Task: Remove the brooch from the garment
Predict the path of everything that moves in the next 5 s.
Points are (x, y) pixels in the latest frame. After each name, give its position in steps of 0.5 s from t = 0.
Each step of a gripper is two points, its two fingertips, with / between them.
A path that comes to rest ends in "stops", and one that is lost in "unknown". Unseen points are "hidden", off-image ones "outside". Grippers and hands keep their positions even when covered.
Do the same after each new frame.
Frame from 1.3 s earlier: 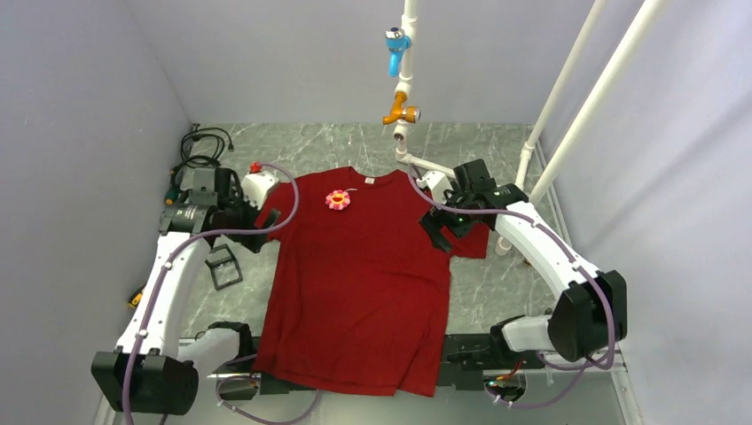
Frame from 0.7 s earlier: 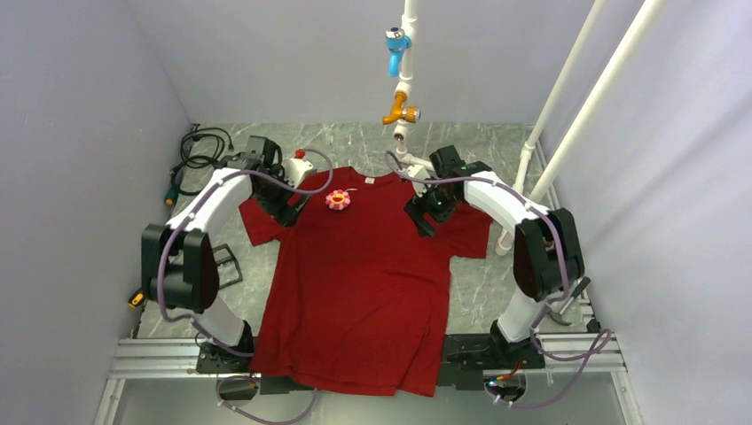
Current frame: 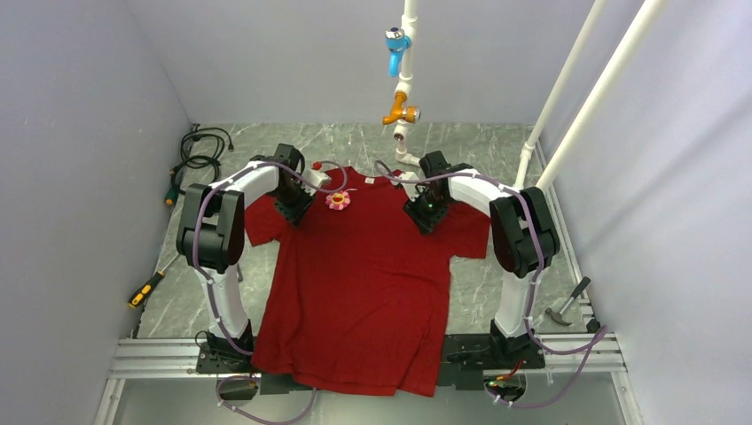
red T-shirt: (361, 276) (362, 285) (364, 294) (365, 303) stops
pink flower brooch: (337, 200) (340, 217) (343, 235) (345, 253) (348, 254) (349, 254) (350, 253) (352, 251) (354, 250) (354, 256) (355, 259)
robot's left gripper: (294, 223)/(298, 226) (293, 249)/(295, 251) (293, 269)/(294, 271) (294, 269)/(300, 285) (318, 241)/(324, 264) (342, 252)/(341, 266) (344, 252)/(343, 266) (345, 247)/(345, 250) (352, 248)/(352, 248) (351, 252)/(351, 252) (347, 258)/(347, 258)
robot's right gripper: (422, 234)/(430, 224) (430, 243)/(436, 232) (442, 265)/(446, 252) (446, 291)/(452, 270) (423, 267)/(434, 245) (409, 259)/(420, 241) (409, 259)/(420, 241) (408, 255)/(420, 237) (409, 251)/(421, 235) (402, 257)/(411, 241) (388, 254)/(394, 239)

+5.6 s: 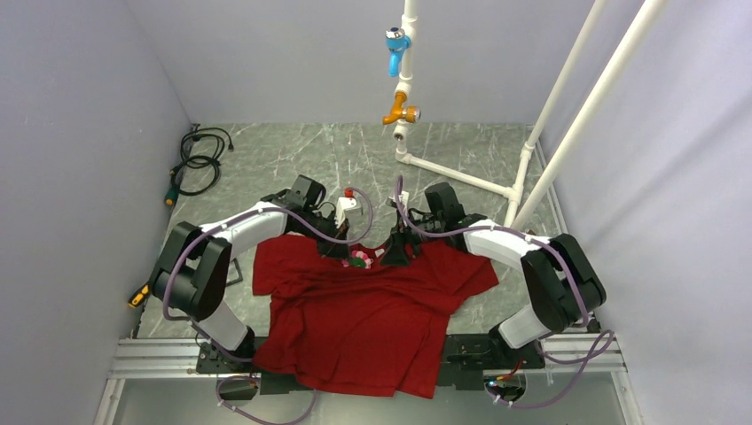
pink flower brooch: (358, 259) (362, 256) (363, 254) (365, 255) (369, 256) (375, 255) (376, 251) (373, 251) (368, 257) stops
robot's left gripper: (352, 259)/(352, 259) (356, 255)/(356, 255) (359, 253)/(359, 253) (343, 248)/(348, 261) (340, 256)/(344, 271) (339, 266)/(339, 266) (344, 259)/(345, 269) (356, 263)/(356, 263) (359, 264)/(359, 264) (346, 257)/(348, 270) (353, 239)/(353, 255)
robot's right gripper: (379, 262)/(384, 246) (373, 266)/(377, 252) (372, 261)/(372, 260) (372, 262)/(372, 261) (376, 262)/(376, 262) (383, 257)/(383, 257) (382, 254)/(382, 253) (376, 255)/(376, 255) (370, 264)/(370, 263) stops

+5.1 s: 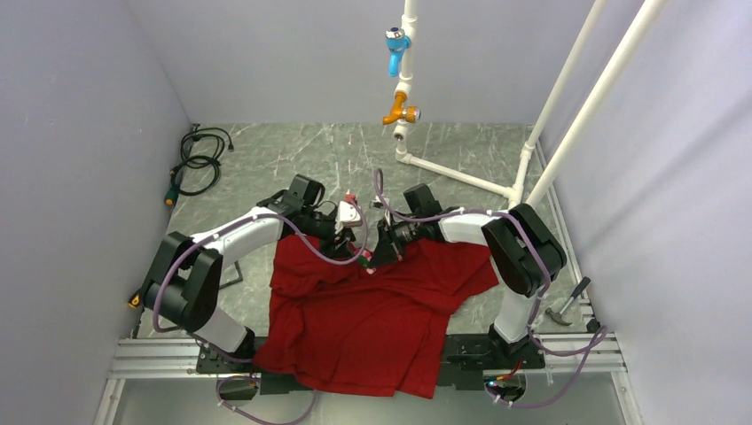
pink flower brooch: (365, 259) (367, 258) (366, 258) (364, 259) (361, 259) (356, 257) (353, 251) stops
robot's left gripper: (356, 241)/(355, 256) (366, 249)/(364, 261) (364, 250)/(361, 262) (363, 255)/(362, 259) (362, 258)/(361, 260) (352, 253)/(353, 254) (347, 251)/(348, 251) (349, 249)/(350, 249) (349, 250)/(350, 250) (344, 255)/(348, 259) (345, 265)/(349, 269)
robot's right gripper: (368, 266)/(368, 265) (368, 265)/(368, 264) (368, 264)/(368, 264) (368, 265)/(368, 264) (368, 267)/(369, 261) (374, 255)/(379, 248) (363, 251)/(370, 246) (357, 261)/(360, 257) (357, 258)/(358, 258) stops

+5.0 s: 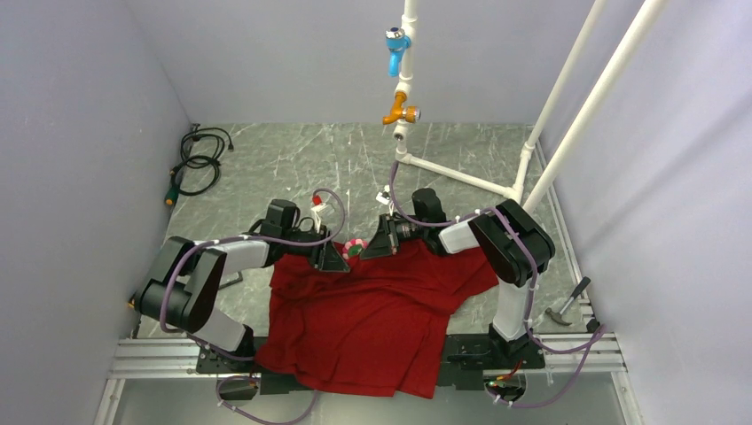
robot's left gripper: (347, 266)/(349, 269) (353, 263)/(353, 263) (353, 261)/(356, 261) (349, 255)/(354, 260) (350, 256)/(354, 262) (354, 262)/(355, 263) (356, 255)/(356, 256) (355, 254)/(356, 254) (356, 255)/(356, 255) (354, 249)/(356, 252) (357, 252)/(362, 257)

